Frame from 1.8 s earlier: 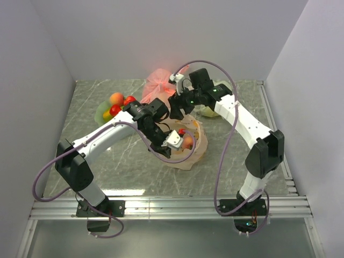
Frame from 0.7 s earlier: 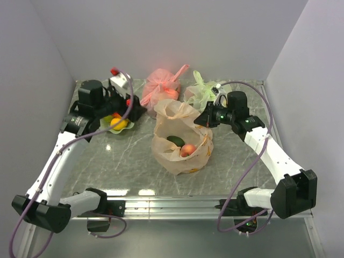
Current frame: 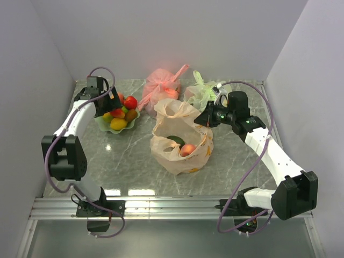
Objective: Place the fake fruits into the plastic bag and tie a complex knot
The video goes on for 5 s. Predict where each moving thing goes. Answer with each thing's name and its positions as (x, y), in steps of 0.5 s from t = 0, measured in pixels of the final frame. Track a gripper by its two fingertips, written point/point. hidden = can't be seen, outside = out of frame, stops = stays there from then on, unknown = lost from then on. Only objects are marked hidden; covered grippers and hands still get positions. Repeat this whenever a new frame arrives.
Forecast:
red-orange pear-shaped fruit: (117, 113) (116, 113) (118, 113) (157, 108) (185, 135) (187, 133) stops
orange peach: (117, 99) (117, 99) (117, 99) hidden (117, 99) hidden (117, 99) (117, 99) (111, 101) (112, 86) (169, 106)
robot's left gripper: (104, 114)/(120, 107) (107, 113)/(120, 108) (102, 111)/(113, 106) (157, 94)/(168, 100) (177, 111)/(191, 126) (121, 71)/(142, 75) (104, 98)/(120, 92) (108, 100)/(123, 94) (104, 103)/(118, 97) (103, 86)/(116, 82) (174, 103)/(182, 115)

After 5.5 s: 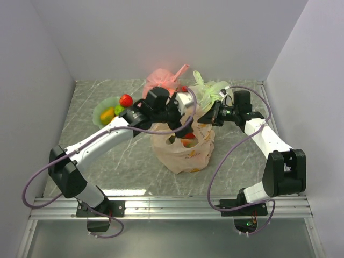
red apple: (126, 101) (126, 101) (126, 101) (129, 98) (146, 83) (187, 125) hidden hidden hidden hidden hidden
brown kiwi: hidden (129, 113) (129, 113) (129, 113) (129, 113) hidden (129, 113) (129, 113) (129, 114) (131, 109) (139, 94)
robot's left gripper: (184, 113)/(193, 130) (126, 80)/(143, 82) (118, 98)/(135, 99) (120, 100)/(133, 100) (134, 80)/(145, 84) (192, 114)/(199, 129) (155, 89)/(167, 100) (127, 102)/(139, 105) (125, 108)/(137, 112) (129, 112)/(136, 114) (135, 93)/(140, 96)

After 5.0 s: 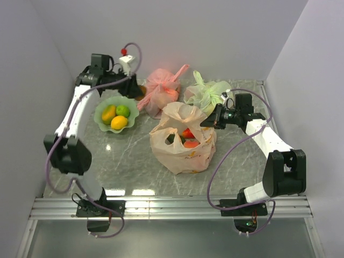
beige plastic bag with banana print: (183, 139) (183, 139) (186, 144) (187, 148) (187, 148) (187, 146) (186, 143) (177, 138) (168, 148) (169, 149) (166, 152)
red-orange pear-shaped fruit: (188, 133) (188, 133) (190, 136) (192, 141) (193, 140) (193, 139) (193, 138) (187, 140) (168, 142) stops
orange peach: (190, 147) (190, 147) (193, 149) (193, 151) (192, 151) (192, 151) (193, 151) hidden (168, 153) stops
red apple: hidden hidden (199, 152) (201, 152) (202, 152) (203, 152) (204, 152) hidden (180, 149) stops
brown kiwi: (140, 92) (189, 120) hidden hidden hidden hidden hidden hidden hidden hidden hidden
pink peach: hidden hidden hidden (197, 163) (197, 163) (197, 163) (198, 163) hidden hidden (176, 163) (176, 165)
dark green avocado: (175, 141) (175, 141) (178, 142) (180, 145) (180, 145) (180, 143) (179, 143) hidden (155, 147) (156, 148) (156, 149)
robot's left gripper: (139, 91)/(144, 95) (190, 118)/(192, 125) (183, 120)/(188, 136) (170, 118)/(172, 136) (175, 132)/(182, 147) (171, 136)/(180, 149) (178, 144)/(178, 144) (160, 102)/(160, 102) (148, 123)/(151, 133) (169, 109)/(170, 126) (181, 125)/(179, 135)
robot's right gripper: (201, 124)/(201, 124) (201, 124)/(201, 124) (202, 132)/(202, 132) (201, 141)/(201, 141) (202, 139)/(202, 139) (204, 138)/(204, 138) (204, 138)/(204, 138) (200, 137)/(200, 137) stops

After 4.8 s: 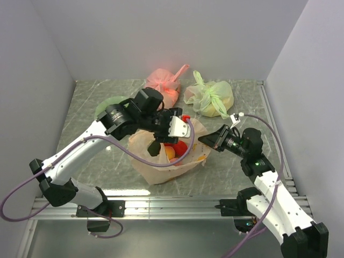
beige plastic bag with banana print: (168, 150) (164, 156) (161, 161) (158, 160) (158, 160) (162, 158) (167, 153) (168, 150) (171, 152) stops
red-orange pear-shaped fruit: (169, 142) (173, 143) (176, 146) hidden hidden hidden hidden hidden hidden hidden hidden
orange peach: (168, 153) (170, 156) (173, 160) hidden hidden hidden hidden hidden hidden hidden hidden
pink peach: (176, 163) (177, 168) (176, 173) hidden hidden hidden hidden hidden hidden hidden hidden
dark green avocado: (155, 148) (158, 151) (161, 154) hidden hidden (161, 160) hidden hidden hidden hidden hidden
robot's left gripper: (179, 121)/(177, 137) (187, 131)/(187, 131) (185, 128)/(185, 128) (185, 127)/(185, 127) (187, 127)/(187, 127) (187, 122)/(186, 124) (159, 105)/(165, 122) (169, 121)/(169, 140) (171, 134)/(174, 148) (175, 144)/(177, 150) (174, 146)/(174, 146)
robot's right gripper: (199, 138)/(199, 138) (196, 138)/(206, 136) (189, 134)/(195, 114) (173, 144)/(173, 120) (164, 143)/(166, 125) (167, 146)/(167, 146) (176, 136)/(176, 136) (174, 131)/(174, 131) (178, 131)/(178, 131) (178, 134)/(178, 134) (173, 135)/(179, 134)

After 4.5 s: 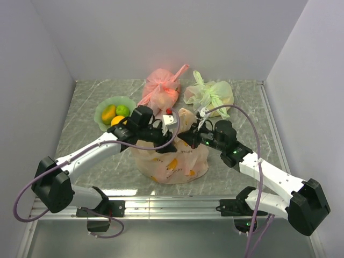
beige plastic bag with banana print: (171, 152) (171, 152) (172, 153) (175, 160) (177, 155) (179, 157) stops
robot's left gripper: (175, 144)/(177, 150) (174, 146)/(174, 146) (177, 146)/(177, 146) (176, 157)/(176, 157) (182, 152)/(182, 152) (179, 153)/(179, 153) (174, 134)/(181, 149) (129, 128)/(139, 144) (137, 144)/(140, 148) (145, 147)/(145, 147) (147, 149)/(147, 149)
robot's right gripper: (178, 134)/(178, 134) (173, 135)/(179, 134) (171, 127)/(181, 129) (179, 146)/(179, 146) (176, 138)/(176, 138) (182, 138)/(182, 138) (190, 138)/(190, 138) (190, 137)/(191, 138) (186, 134)/(197, 133) (176, 132)/(187, 116) (147, 156)/(148, 134)

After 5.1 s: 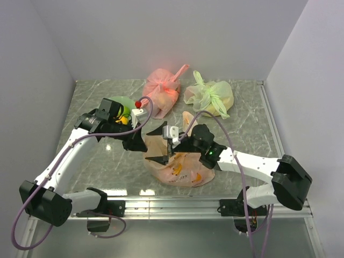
beige plastic bag with banana print: (180, 157) (177, 159) (173, 161) (174, 161) (175, 159) (176, 158) (177, 158) (178, 158) (178, 159) (180, 163) (180, 163)
robot's left gripper: (147, 150)/(147, 150) (151, 141)/(151, 141) (152, 134)/(153, 135) (138, 145)/(148, 155) (152, 145)/(160, 149) (157, 144)/(157, 144) (156, 143)/(156, 143) (157, 142)/(157, 142) (160, 143)/(160, 143) (175, 147)/(175, 147) (177, 148)/(177, 148)
robot's right gripper: (145, 157)/(146, 134) (144, 156)/(146, 143) (154, 160)/(154, 160) (156, 157)/(156, 157) (156, 152)/(156, 152) (155, 153)/(160, 146) (191, 131)/(200, 124) (192, 142)/(197, 140) (190, 145)/(191, 144) (183, 148)/(183, 147) (182, 153)/(184, 145)

